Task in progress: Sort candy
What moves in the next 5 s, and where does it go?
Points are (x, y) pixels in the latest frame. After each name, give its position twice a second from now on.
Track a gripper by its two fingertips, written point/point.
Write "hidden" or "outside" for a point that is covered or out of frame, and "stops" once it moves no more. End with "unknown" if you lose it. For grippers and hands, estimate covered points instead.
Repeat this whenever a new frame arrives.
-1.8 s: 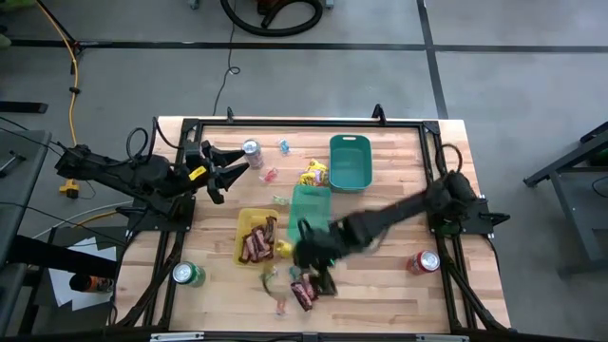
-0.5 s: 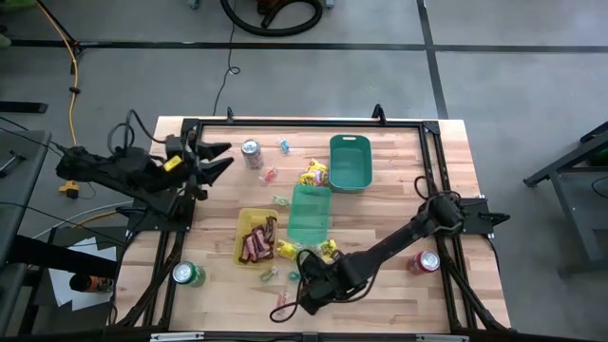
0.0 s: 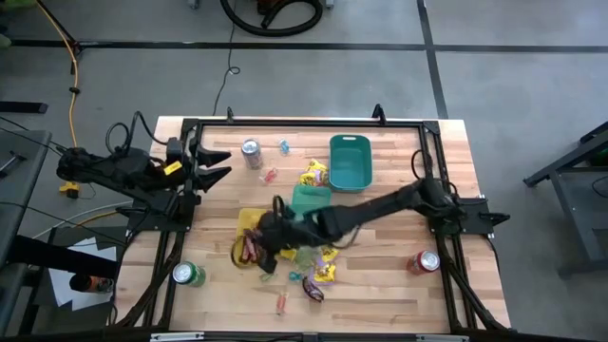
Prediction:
maroon candy bar: (257, 234) hidden (258, 221) stops
maroon candy bar: (313, 290) (313, 290) (313, 290) hidden hidden hidden hidden hidden (269, 223) (264, 225) (259, 227)
robot's left gripper: (233, 156)/(233, 168) (242, 160)/(243, 171) (246, 162)/(249, 173) (246, 162)/(249, 175) (246, 169)/(250, 182) (245, 171)/(249, 184) (245, 171)/(249, 184) (247, 175)/(250, 188) (249, 173)/(252, 184) stops
robot's right gripper: (254, 242)/(255, 240) (253, 240)/(257, 225) (282, 250)/(283, 231) (316, 298)/(317, 280) (316, 309)/(321, 293) (313, 300)/(320, 286) (316, 309)/(316, 307) (298, 254)/(298, 254) (276, 230)/(276, 230) (262, 227)/(262, 227) (259, 232)/(259, 228)

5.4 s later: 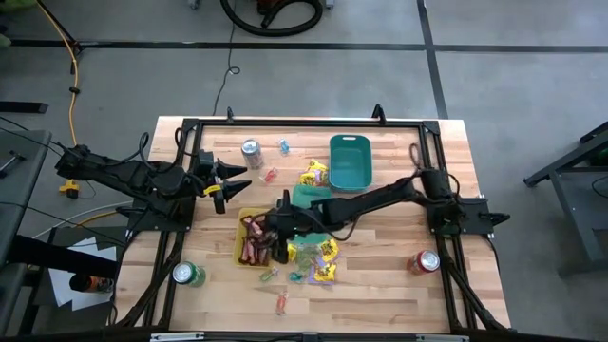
silver soda can: (253, 153) (253, 153) hidden hidden hidden hidden hidden hidden hidden (242, 146) (242, 146)
robot's left gripper: (247, 170)/(251, 181) (247, 167)/(252, 178) (266, 179)/(270, 192) (271, 159)/(279, 170) (271, 166)/(279, 175) (260, 154)/(269, 164) (256, 153)/(265, 162) (265, 165)/(273, 174) (267, 177)/(273, 185) (274, 173)/(275, 174) (302, 186)/(302, 186)
robot's right gripper: (259, 242)/(261, 229) (325, 208)/(327, 193) (347, 222)/(350, 211) (343, 209)/(347, 199) (342, 206)/(347, 196) stops

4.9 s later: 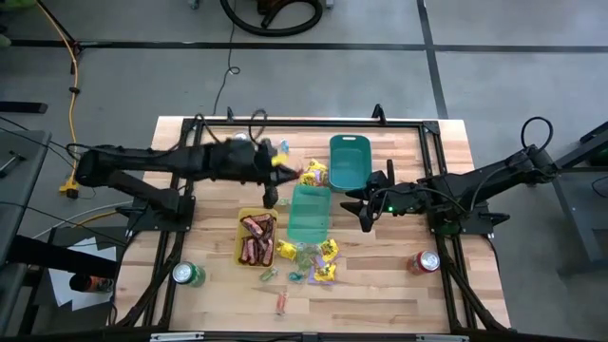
pale green wrapped candy: (308, 250) (308, 250) (308, 250) (308, 250) (308, 250) (308, 250) (307, 250) (306, 249) (321, 251) hidden hidden
pale green wrapped candy: (306, 259) (306, 259) (306, 259) (306, 259) (306, 259) (306, 259) (306, 259) (306, 259) (322, 260) hidden hidden
robot's left gripper: (299, 176)/(299, 176) (312, 219)/(312, 220) (311, 216)/(312, 224) (303, 199)/(304, 214) (266, 178)/(265, 194) stops
robot's right gripper: (340, 204)/(345, 195) (344, 200)/(347, 190) (345, 200)/(348, 190) (339, 212)/(339, 203) (327, 257)/(328, 241) (316, 269)/(322, 256) (314, 257)/(322, 246) (314, 254)/(318, 248) (329, 251)/(329, 250) (321, 245)/(321, 245) (313, 267)/(313, 267)

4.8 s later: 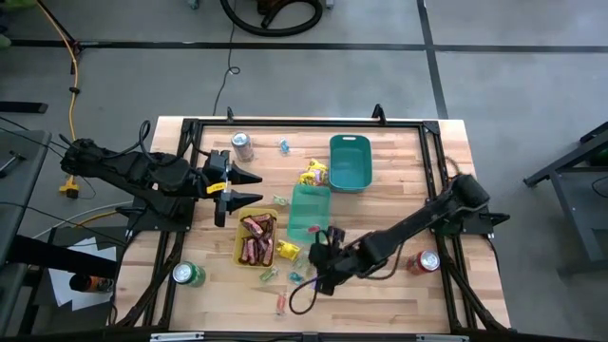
pale green wrapped candy: hidden hidden hidden hidden (324, 225) hidden (307, 221) stops
robot's left gripper: (262, 181)/(263, 196) (262, 180)/(263, 196) (262, 181)/(263, 196) (262, 181)/(263, 196) (261, 179)/(263, 194) (262, 178)/(263, 193) (265, 167)/(268, 180) (279, 130)/(290, 134) (278, 117)/(288, 118) (280, 136)/(288, 138) (280, 144)/(287, 145)
robot's right gripper: (312, 260)/(312, 260) (312, 266)/(312, 266) (308, 264)/(309, 260) (303, 254)/(303, 254) (330, 207)/(330, 207) (318, 206)/(320, 203) (317, 209)/(323, 198) (336, 167)/(343, 156) (341, 153)/(351, 147) (344, 157)/(354, 150) (345, 158)/(354, 150)

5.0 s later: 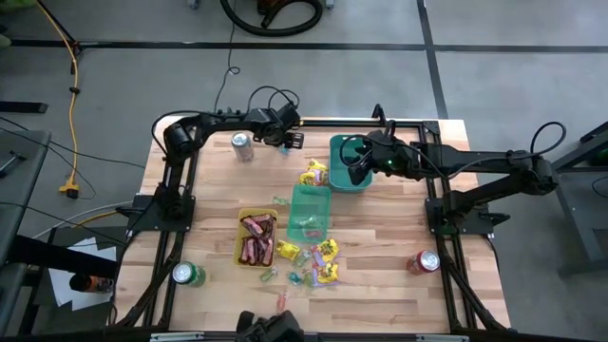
blue wrapped candy: (284, 148) hidden (303, 138) (310, 196) (314, 202) (318, 209) stops
robot's left gripper: (280, 144)/(287, 145) (295, 118)/(295, 118) (306, 135)/(306, 135) (310, 192)/(310, 192) (308, 194)/(309, 198) (304, 195)/(306, 208) (282, 157)/(287, 170) (281, 159)/(284, 171) (280, 164)/(284, 176) stops
robot's right gripper: (345, 158)/(354, 150) (345, 158)/(355, 150) (346, 156)/(356, 149) (351, 171)/(358, 161) (351, 180)/(358, 170) (347, 179)/(354, 170) (321, 248)/(323, 236) (305, 286)/(309, 273) (302, 284)/(309, 271) (307, 277)/(309, 271) (312, 276)/(312, 276)

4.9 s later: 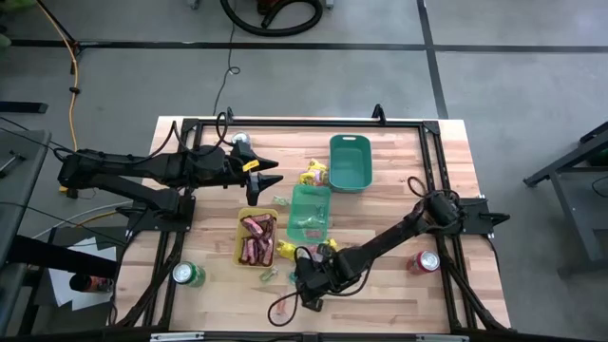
pale green wrapped candy: hidden hidden hidden hidden (315, 193) (308, 191) (309, 203) stops
robot's left gripper: (278, 165)/(283, 177) (278, 165)/(283, 176) (279, 159)/(283, 170) (280, 154)/(284, 165) (281, 156)/(285, 168) (281, 155)/(285, 168) (281, 155)/(285, 168) (278, 157)/(283, 168) (270, 164)/(276, 175) (278, 187)/(281, 198) (279, 194)/(282, 204)
robot's right gripper: (308, 279)/(309, 279) (357, 236)/(357, 236) (355, 227)/(355, 227) (324, 203)/(324, 203) (318, 193)/(318, 193) (318, 189)/(318, 188) (316, 194)/(321, 183) (329, 183)/(332, 170) (330, 183)/(333, 172) (330, 189)/(333, 180) (330, 194)/(333, 185)

